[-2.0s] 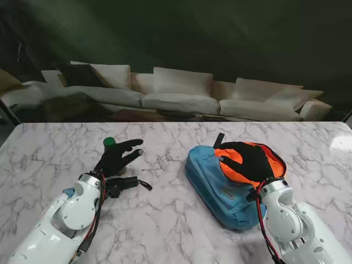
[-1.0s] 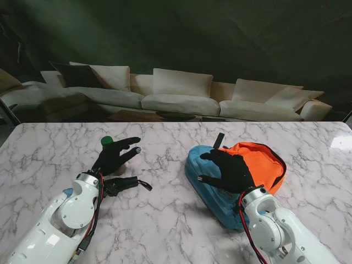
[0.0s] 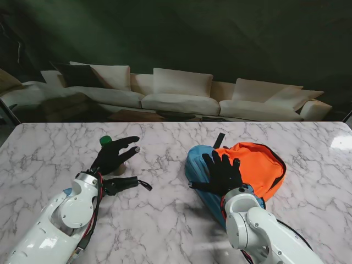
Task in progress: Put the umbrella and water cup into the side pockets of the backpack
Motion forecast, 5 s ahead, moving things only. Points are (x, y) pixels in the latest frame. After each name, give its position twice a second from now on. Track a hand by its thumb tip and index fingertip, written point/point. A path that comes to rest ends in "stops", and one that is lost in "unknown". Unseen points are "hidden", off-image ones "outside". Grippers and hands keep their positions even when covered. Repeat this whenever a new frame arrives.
orange and blue backpack: (234, 183) (234, 183) (234, 183) (233, 182) (218, 177) (193, 185) (194, 189) stops
right robot hand: (190, 185)/(204, 155) (186, 187)/(203, 160) (202, 189)/(203, 162) (204, 185)/(203, 164) (202, 186)/(194, 168) (188, 199)/(174, 187) (184, 223)/(171, 201) (191, 209)/(180, 178) (199, 177)/(190, 150) (201, 166)/(196, 140) (202, 159)/(202, 134)

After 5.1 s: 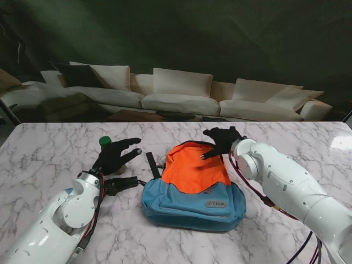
orange and blue backpack: (194, 189) (194, 189) (193, 188) (193, 186) (193, 183) (196, 170) (194, 175) (194, 179) (194, 180) (193, 182) (193, 184)
left robot hand: (141, 151)/(141, 140) (141, 151)/(141, 140) (141, 151)/(141, 140) (141, 151)/(141, 140) (141, 151)/(141, 140) (141, 151)/(141, 140) (140, 150)/(141, 137) (146, 158)/(147, 123) (168, 155)/(164, 107) (181, 155)/(177, 111) (182, 153)/(183, 124)
right robot hand: (202, 157)/(203, 133) (204, 159)/(209, 137) (202, 160)/(205, 141) (205, 154)/(202, 137) (209, 144)/(206, 129) (212, 129)/(210, 114) (212, 139)/(201, 122) (214, 142)/(211, 127) (212, 144)/(209, 128) (210, 145)/(206, 129) (206, 154)/(205, 126)

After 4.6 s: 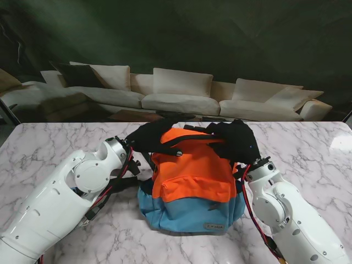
left robot hand: (181, 153)/(183, 117) (183, 152)/(184, 127) (183, 155)/(184, 136) (183, 158)/(184, 139) (182, 159)/(186, 139) (178, 165)/(188, 142) (149, 169)/(155, 150) (153, 187)/(155, 172) (157, 190)/(157, 177) (151, 188)/(154, 173) (141, 177)/(146, 150)
right robot hand: (210, 145)/(206, 129) (205, 157)/(204, 125) (203, 167)/(202, 130) (204, 165)/(201, 137) (206, 158)/(204, 136) (210, 160)/(207, 139) (210, 160)/(208, 139) (210, 160)/(208, 139) (208, 161)/(205, 141) stops

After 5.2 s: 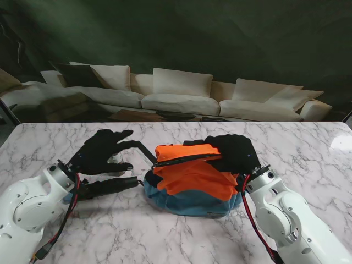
bottle with green cap: (114, 157) (114, 157) (114, 157) (114, 157) (114, 157) (117, 157) (121, 154) (121, 151) (114, 147) (115, 155) (130, 158)
left robot hand: (132, 168)/(133, 132) (124, 171)/(123, 138) (115, 174)/(113, 143) (107, 178)/(104, 148) (115, 176)/(110, 148) (123, 171)/(115, 148) (129, 162)/(120, 147) (129, 158)/(119, 143) (123, 156)/(112, 138) (123, 166)/(113, 145) (137, 169)/(126, 147)
right robot hand: (207, 162)/(205, 141) (207, 161)/(205, 140) (207, 160)/(205, 140) (207, 160)/(206, 139) (207, 159)/(205, 139) (207, 159)/(205, 139) (207, 159)/(205, 139) (207, 159)/(205, 139) (207, 158)/(206, 138) (210, 156)/(208, 135) (212, 153)/(212, 134)

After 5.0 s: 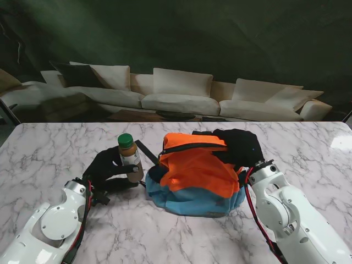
bottle with green cap: (130, 158) (140, 154) (146, 151) (149, 150) (153, 149) (157, 152) (157, 160) (156, 166) (157, 166) (158, 168) (159, 168)
left robot hand: (137, 169)/(126, 147) (147, 165)/(134, 143) (153, 162)/(140, 141) (155, 161)/(143, 140) (160, 159)/(149, 139) (164, 162)/(152, 142) (164, 171)/(154, 149) (160, 175)/(150, 154) (158, 169)/(153, 147) (159, 172)/(158, 148) (150, 172)/(155, 158)

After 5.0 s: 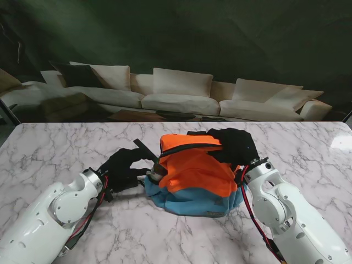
orange and blue backpack: (194, 175) (193, 174) (192, 174) (192, 175) (192, 175) (193, 173) (195, 172) (192, 175) (187, 178) (193, 180) (197, 181)
bottle with green cap: (159, 168) (159, 168) (159, 168) (157, 169) (157, 167) (157, 165) (157, 162) (159, 161) hidden hidden hidden
left robot hand: (150, 172)/(155, 158) (153, 154)/(156, 121) (169, 153)/(177, 109) (182, 154)/(192, 114) (182, 147)/(198, 125) (178, 140)/(200, 129) (179, 139)/(201, 126) (183, 137)/(203, 127) (186, 134)/(205, 127) (184, 138)/(203, 129) (184, 140)/(202, 131)
right robot hand: (208, 152)/(207, 133) (208, 150)/(206, 131) (207, 148)/(206, 129) (205, 150)/(204, 131) (205, 159)/(204, 134) (225, 159)/(223, 137) (244, 160)/(241, 144) (225, 183)/(226, 160) (206, 197)/(212, 171) (225, 180)/(222, 164) (247, 156)/(234, 140)

